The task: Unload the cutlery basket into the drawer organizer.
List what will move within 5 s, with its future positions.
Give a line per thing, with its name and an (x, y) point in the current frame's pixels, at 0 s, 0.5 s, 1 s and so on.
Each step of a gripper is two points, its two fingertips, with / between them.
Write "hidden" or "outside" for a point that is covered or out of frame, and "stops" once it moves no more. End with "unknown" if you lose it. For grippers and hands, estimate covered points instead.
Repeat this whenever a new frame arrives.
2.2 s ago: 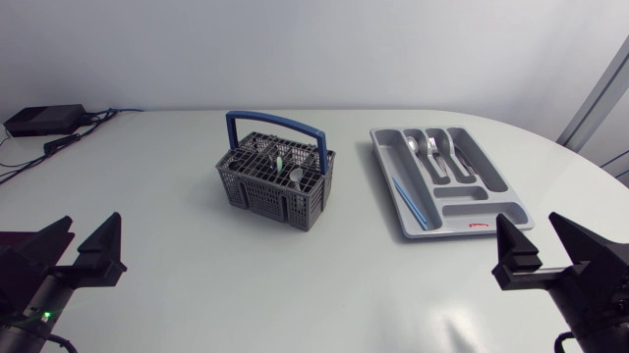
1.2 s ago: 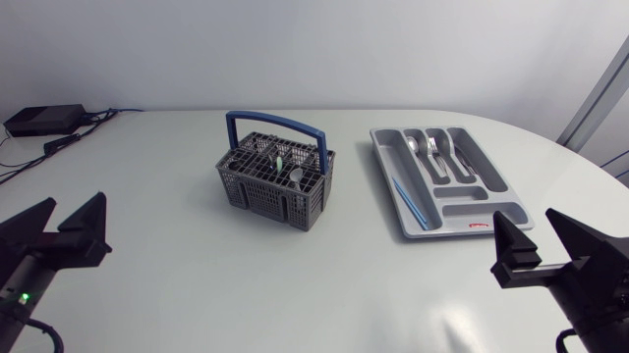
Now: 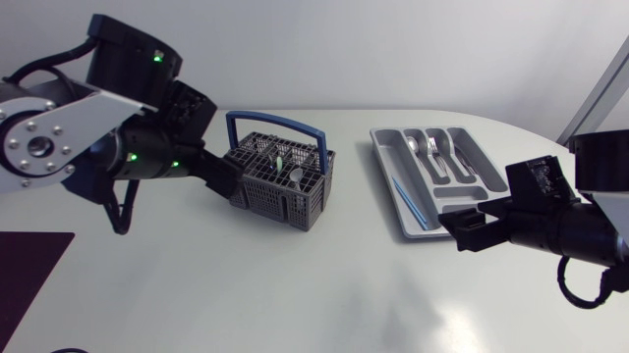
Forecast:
green plastic spoon: (280, 179) hidden hidden (280, 179) (280, 179) (280, 179) (276, 175) (268, 161) (272, 159) (310, 177) (348, 196)
robot's left gripper: (200, 152)/(241, 179) (258, 153)/(289, 178) (259, 157)/(284, 167) (269, 164)/(285, 169) (275, 172)/(285, 175) (279, 173)/(281, 174) (277, 166)/(278, 166) (270, 157)/(270, 157) (263, 145)/(263, 145) (279, 133)/(280, 133) (335, 171)/(335, 171)
robot's right gripper: (436, 220)/(478, 209) (428, 225)/(469, 211) (428, 227)/(468, 212) (430, 228)/(470, 213) (431, 228)/(472, 213) (431, 232)/(471, 216) (431, 234)/(471, 218) (431, 235)/(471, 219) (431, 231)/(471, 213) (421, 236)/(460, 205) (395, 238)/(425, 192)

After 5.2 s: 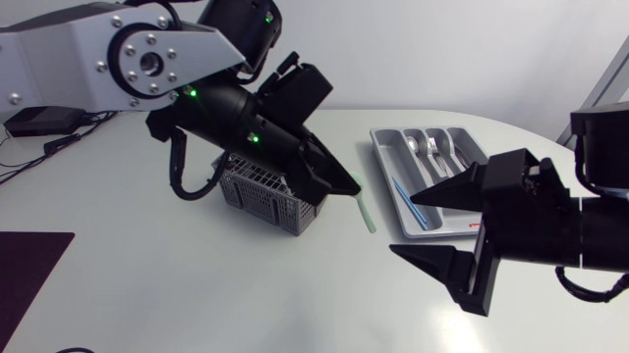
green plastic spoon: (363, 203) (368, 223) (372, 227) (375, 227) (374, 229) (376, 230) (409, 216) (449, 200) (470, 195) (483, 205) (475, 219)
robot's left gripper: (356, 200)/(356, 200) (361, 223)/(361, 223) (365, 220)/(365, 221) (367, 224)/(367, 224) (367, 226)/(367, 227) (366, 209)/(370, 222) (318, 126)/(342, 142) (283, 152)/(311, 176) (263, 164)/(289, 193) (262, 167)/(286, 197) (260, 168)/(284, 199)
robot's right gripper: (387, 252)/(410, 202) (385, 249)/(394, 205) (377, 243)/(379, 216) (373, 243)/(374, 226) (368, 241)/(368, 232) (366, 239)/(366, 238) (402, 224)/(402, 223) (446, 204)/(447, 203) (465, 198)/(466, 198) (483, 211)/(483, 210) (480, 216)/(488, 200)

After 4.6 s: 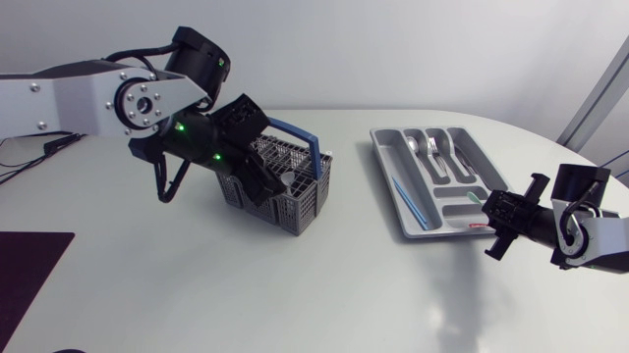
green plastic spoon: (486, 207) (473, 223) (473, 222) (475, 222) (475, 222) (475, 222) (475, 222) (475, 222) (475, 222) hidden hidden
white plastic spoon: (290, 193) (290, 193) (290, 193) (290, 193) (290, 193) (290, 193) (290, 193) (281, 181) (273, 169) (293, 163) (334, 160)
robot's left gripper: (261, 169)/(285, 199) (261, 168)/(284, 200) (263, 165)/(288, 197) (272, 169)/(291, 193) (279, 172)/(294, 192) (281, 176)/(290, 188) (285, 184)/(286, 185) (279, 176)/(279, 176) (267, 164)/(267, 164) (258, 147)/(258, 147) (322, 146)/(322, 146)
robot's right gripper: (484, 210)/(484, 209) (479, 219)/(489, 197) (489, 207)/(511, 174) (486, 212)/(510, 178) (483, 215)/(507, 180) (479, 217)/(503, 182) (479, 215)/(504, 179) (479, 215)/(504, 178) (471, 210)/(499, 171) (433, 211)/(469, 168) (383, 195)/(417, 157)

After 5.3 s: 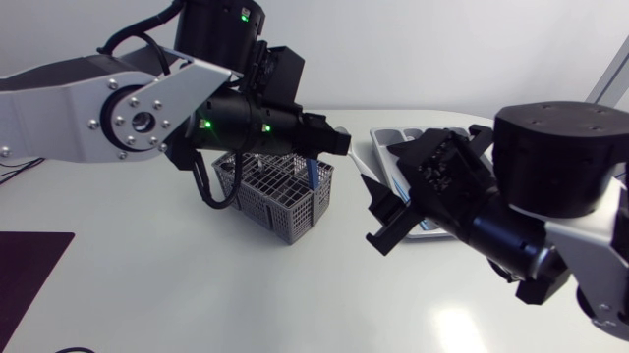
white plastic spoon: (358, 158) (364, 161) (367, 163) (382, 170) (409, 182) (438, 199) (470, 210) (484, 205) (480, 213) (477, 222) (477, 222)
robot's left gripper: (338, 149)/(338, 149) (345, 147)/(345, 147) (343, 148)/(343, 148) (344, 151)/(344, 151) (313, 131)/(342, 134) (236, 113)/(270, 117) (216, 132)/(243, 151) (215, 144)/(234, 172) (222, 154)/(234, 182) (211, 136)/(224, 165) (210, 136)/(222, 165)
robot's right gripper: (361, 179)/(389, 150) (350, 170)/(365, 155) (357, 164)/(362, 159) (358, 161)/(361, 158) (370, 180)/(372, 178) (430, 200)/(432, 197) (463, 218)/(464, 216) (482, 202)/(482, 200) (477, 224)/(476, 215) (484, 225)/(483, 200) (481, 229)/(480, 201)

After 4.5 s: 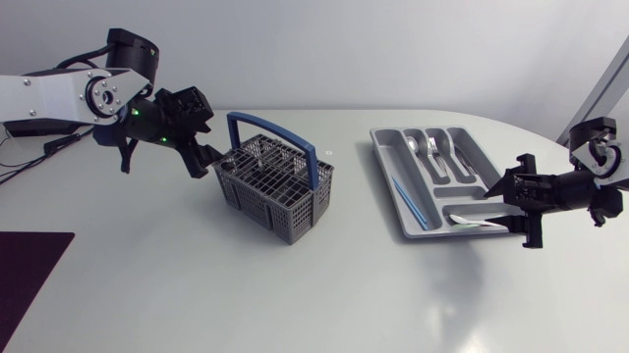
metal spoon: (235, 179) (235, 179) (235, 179) (235, 179) (235, 179) (235, 179) (232, 172) (205, 129) (230, 126) (298, 150) (333, 160)
robot's left gripper: (211, 136)/(224, 165) (210, 136)/(222, 165) (210, 141)/(222, 170) (218, 149)/(229, 179) (224, 159)/(232, 182) (230, 167)/(231, 171) (226, 156)/(227, 156) (198, 113)/(199, 114) (210, 109)/(211, 110) (284, 150)/(285, 150) (309, 148)/(310, 148)
robot's right gripper: (484, 225)/(483, 200) (481, 229)/(480, 201) (476, 238)/(476, 208) (473, 239)/(473, 210) (473, 241)/(473, 211) (472, 242)/(473, 212) (468, 245)/(469, 215) (465, 231)/(470, 199) (427, 205)/(446, 165) (366, 187)/(394, 147) (340, 186)/(360, 159)

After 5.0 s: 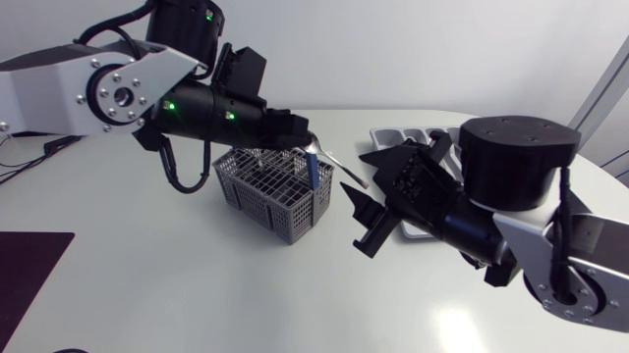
metal spoon: (333, 160) (349, 173) (351, 175) (352, 176) (352, 179) (405, 177) (455, 180) (478, 193) (492, 189) (505, 191) (509, 195)
robot's left gripper: (309, 148)/(310, 148) (324, 159)/(325, 159) (329, 160)/(329, 161) (328, 163)/(329, 163) (309, 148)/(332, 150) (230, 118)/(264, 125) (243, 169)/(276, 179) (254, 166)/(282, 171) (255, 167)/(274, 170) (263, 168)/(267, 169) (262, 161)/(264, 161)
robot's right gripper: (340, 186)/(360, 159) (333, 180)/(347, 161) (336, 171)/(341, 164) (340, 172)/(340, 171) (339, 177)/(339, 177) (402, 176)/(403, 175) (450, 174)/(450, 174) (465, 196)/(465, 196) (478, 188)/(478, 188) (495, 191)/(495, 191) (498, 195)/(498, 195)

